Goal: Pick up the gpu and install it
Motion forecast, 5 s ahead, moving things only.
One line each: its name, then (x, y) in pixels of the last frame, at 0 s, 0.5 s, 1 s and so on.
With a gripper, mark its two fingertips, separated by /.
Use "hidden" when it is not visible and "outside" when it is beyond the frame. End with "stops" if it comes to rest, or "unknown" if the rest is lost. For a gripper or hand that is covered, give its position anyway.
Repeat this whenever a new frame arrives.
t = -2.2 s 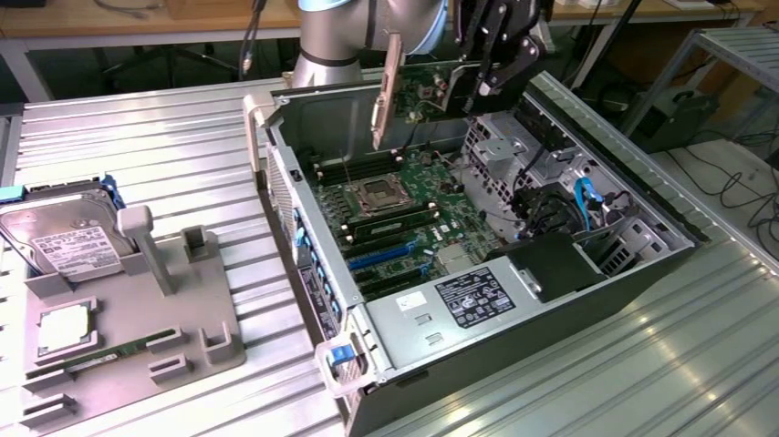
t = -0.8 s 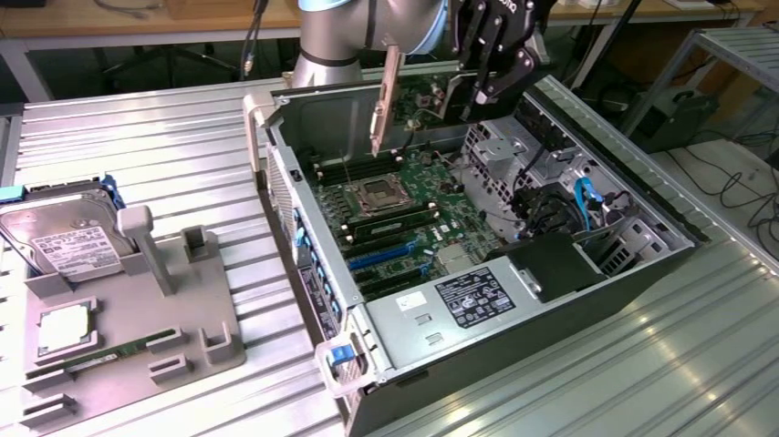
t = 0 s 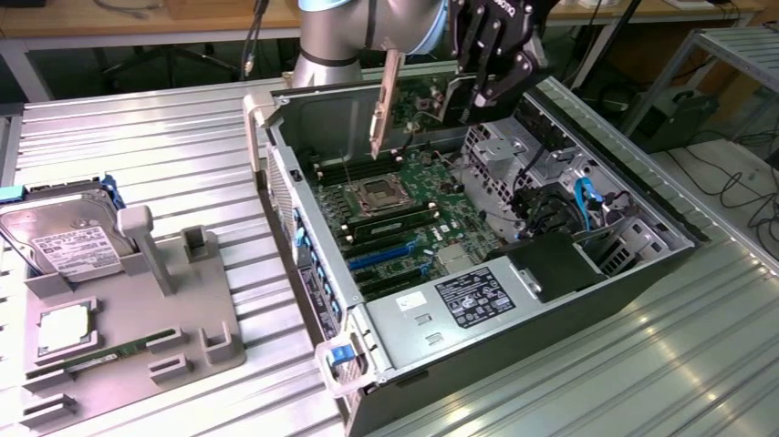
green graphics card with metal bracket: (439, 101) (439, 102) (438, 104) (437, 106) (437, 108) (436, 111) (435, 113) (435, 114) stops
gripper: (461, 108)/(470, 119) (461, 110)/(469, 121) (460, 111)/(469, 122) (460, 112)/(468, 123) (459, 115)/(467, 126) (458, 117)/(466, 128) (457, 119)/(466, 130) (457, 120)/(465, 131) stops

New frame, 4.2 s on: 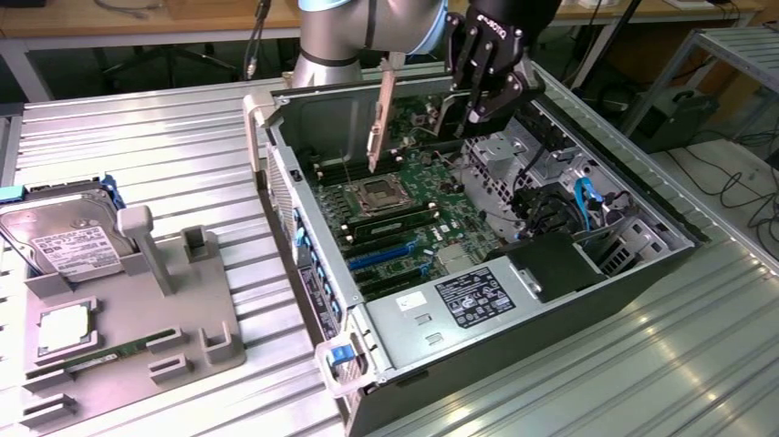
green graphics card with metal bracket: (435, 117) (434, 118) (434, 120) (433, 122) (433, 124) (433, 126) (432, 128) (432, 129) (431, 132) stops
gripper: (456, 123)/(464, 133) (456, 124)/(464, 135) (455, 126)/(463, 137) (454, 127)/(463, 138) (454, 129)/(462, 140) (453, 131)/(461, 142) (453, 133)/(461, 144) (452, 135)/(460, 146) (451, 138)/(458, 148) stops

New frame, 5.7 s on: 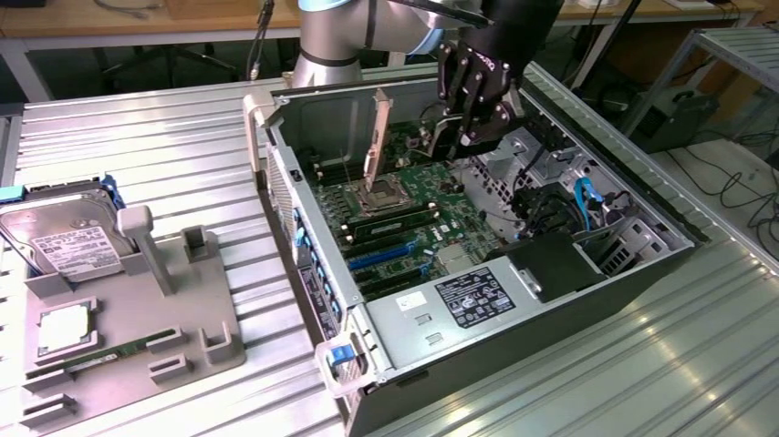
green graphics card with metal bracket: (428, 140) (428, 141) (427, 143) (427, 146) (427, 147) (426, 148) (426, 150) (425, 152) stops
gripper: (449, 144)/(457, 154) (448, 145)/(456, 156) (448, 148)/(455, 158) (447, 149)/(455, 160) (447, 150)/(454, 161) (446, 152)/(454, 163) (446, 153)/(454, 164) (446, 155)/(453, 166) stops

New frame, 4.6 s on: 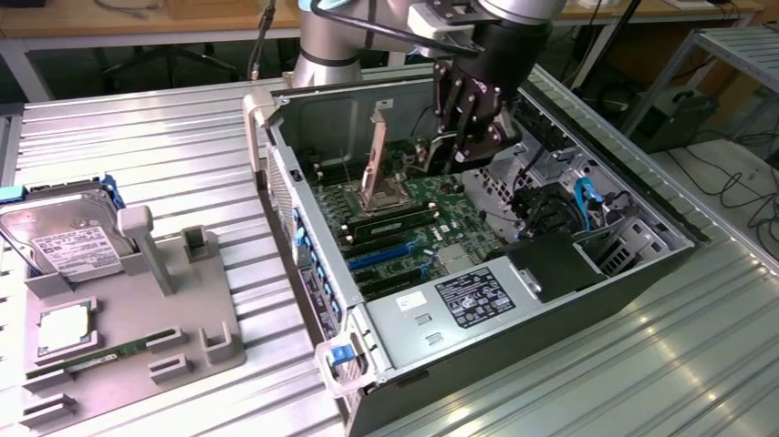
green graphics card with metal bracket: (425, 155) (424, 157) (424, 159) (423, 162) (422, 165) (421, 169) (419, 174) (417, 180) (412, 186) (403, 193) (395, 200)
gripper: (445, 159)/(452, 169) (444, 160)/(451, 171) (443, 162)/(451, 173) (443, 164)/(450, 175) (441, 169)/(448, 180) (441, 172)/(448, 183) (440, 177)/(447, 188) (437, 182)/(444, 193) (434, 187)/(441, 198) (419, 195)/(426, 206) (415, 201)/(421, 211)

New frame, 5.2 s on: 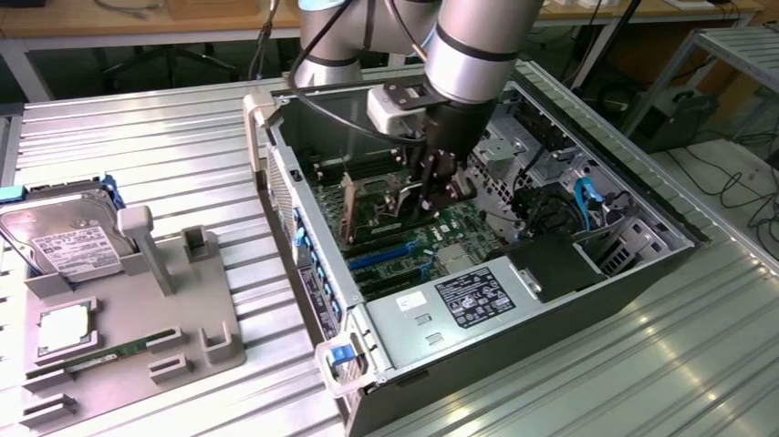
green graphics card with metal bracket: (394, 202) (391, 206) (387, 210) (383, 214) (375, 222) (377, 228) (376, 232) (375, 233) stops
gripper: (414, 202)/(421, 213) (411, 207)/(417, 218) (406, 211)/(412, 222) (404, 217)/(409, 227) (397, 224)/(402, 235) (398, 231)/(403, 242) (395, 234)/(401, 244) (392, 235)/(398, 246) stops

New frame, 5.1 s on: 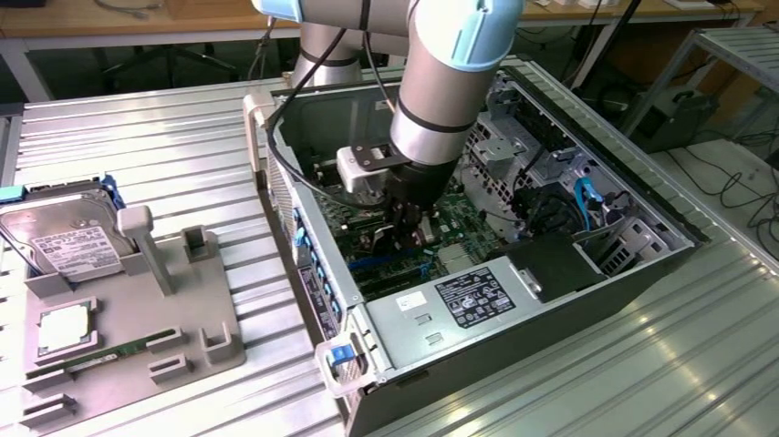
gripper: (390, 240)/(395, 250) (390, 241)/(395, 252) (389, 244)/(394, 255) (389, 244)/(394, 255) (385, 246)/(393, 261) (388, 237)/(395, 252) (391, 226)/(399, 241) (394, 215)/(402, 231) (395, 212)/(403, 228) (399, 220)/(399, 220) (399, 220)/(399, 220)

